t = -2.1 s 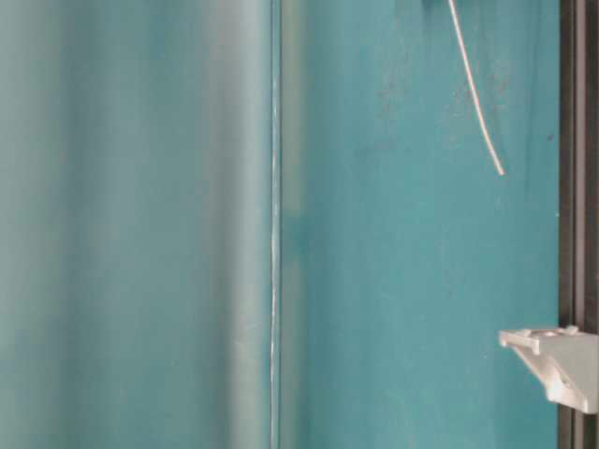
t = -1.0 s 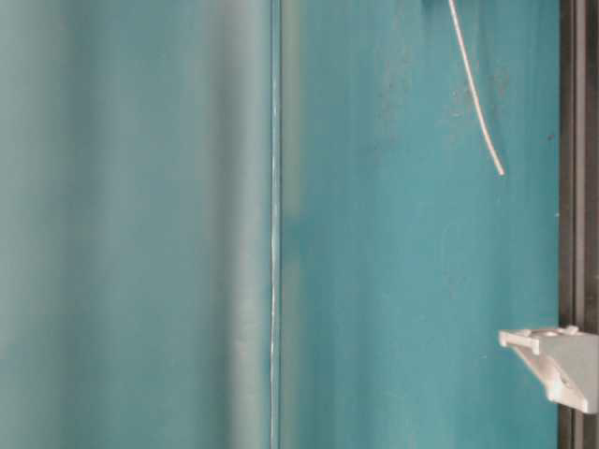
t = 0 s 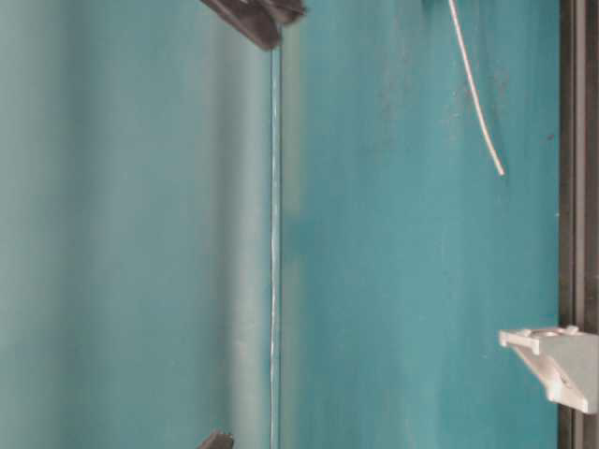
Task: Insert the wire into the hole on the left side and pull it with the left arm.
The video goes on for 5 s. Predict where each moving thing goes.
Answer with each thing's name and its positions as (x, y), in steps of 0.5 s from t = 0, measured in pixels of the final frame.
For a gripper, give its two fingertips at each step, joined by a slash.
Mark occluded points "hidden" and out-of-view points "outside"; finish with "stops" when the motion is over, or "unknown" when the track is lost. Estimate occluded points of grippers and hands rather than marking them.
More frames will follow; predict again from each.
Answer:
white wire: (473, 88) (473, 88) (473, 88) (473, 88) (469, 89) (465, 91) (445, 91) (374, 87) (294, 79) (244, 52) (271, 42)
right gripper: (273, 47)/(299, 17) (325, 63)/(356, 38) (377, 80)/(413, 59) (428, 96)/(469, 80) (439, 95)/(469, 82) (451, 93)/(469, 84) (443, 90)/(453, 83) (371, 80)/(381, 73) (289, 56)/(299, 49) outside outside
left gripper: (225, 434)/(262, 447) (223, 433)/(261, 447) (222, 432)/(260, 447) (221, 431)/(259, 447) (222, 432)/(260, 447) (224, 433)/(261, 447) (225, 433)/(262, 447) (225, 433)/(262, 447) (219, 430)/(251, 447) (211, 432)/(242, 447) (249, 435)/(285, 447)

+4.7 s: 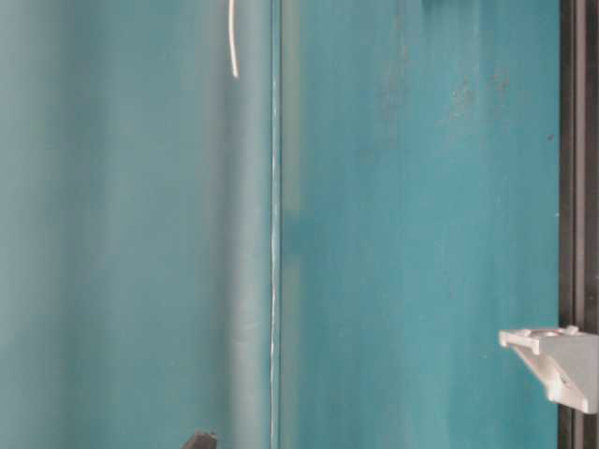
white wire: (231, 37) (296, 45) (373, 64) (468, 103) (527, 119) (557, 120) (564, 122) (562, 133) (557, 157) (557, 167) (557, 176)
right gripper: outside outside outside (490, 87)/(504, 82) (527, 102)/(542, 97) (555, 106)/(571, 101) (562, 110)/(578, 105) (556, 129)/(573, 125) (551, 162)/(567, 158) (551, 175)/(567, 171) (550, 187)/(566, 183)
left gripper: (208, 434)/(241, 447) (275, 435)/(313, 447) (336, 437)/(380, 447) (388, 438)/(438, 447) (401, 437)/(452, 447) (399, 434)/(451, 447) (399, 433)/(450, 447) (396, 429)/(447, 447) (391, 425)/(444, 447) stops

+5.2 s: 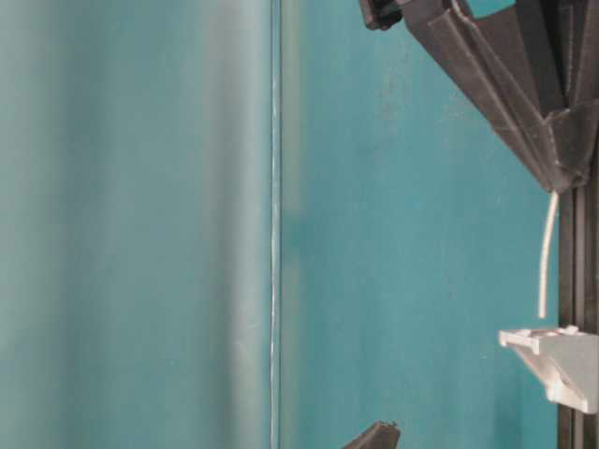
white wire: (557, 181) (554, 206) (556, 215) (560, 239) (559, 253) (559, 268) (560, 279) (560, 280) (560, 280) (560, 280) (556, 271)
right gripper: (550, 193)/(566, 188) (547, 221)/(563, 218) (548, 234)/(564, 231) (551, 262)/(566, 259) (550, 282)/(564, 280) (548, 303)/(563, 301) (549, 317)/(563, 316) (549, 319)/(563, 317) (549, 319)/(563, 317) (551, 319)/(565, 318) (540, 308)/(588, 326)
left gripper: (390, 424)/(443, 447) (390, 424)/(443, 447) (393, 425)/(446, 447) (401, 422)/(453, 447) (415, 423)/(468, 447) (428, 425)/(483, 447) (455, 410)/(513, 444) (507, 376)/(568, 423) (525, 372)/(566, 405) (531, 373)/(549, 382) (537, 398)/(551, 403)

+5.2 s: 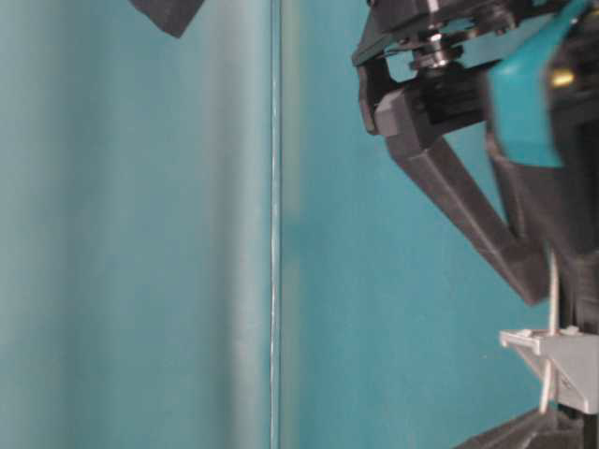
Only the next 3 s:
white wire: (554, 267) (556, 235) (561, 247) (567, 264) (567, 277) (560, 305) (553, 333)
right gripper: (534, 302)/(597, 329) (533, 294)/(597, 327) (538, 293)/(597, 325) (544, 291)/(597, 324) (533, 288)/(590, 319) (482, 273)/(549, 299) (430, 258)/(509, 278)

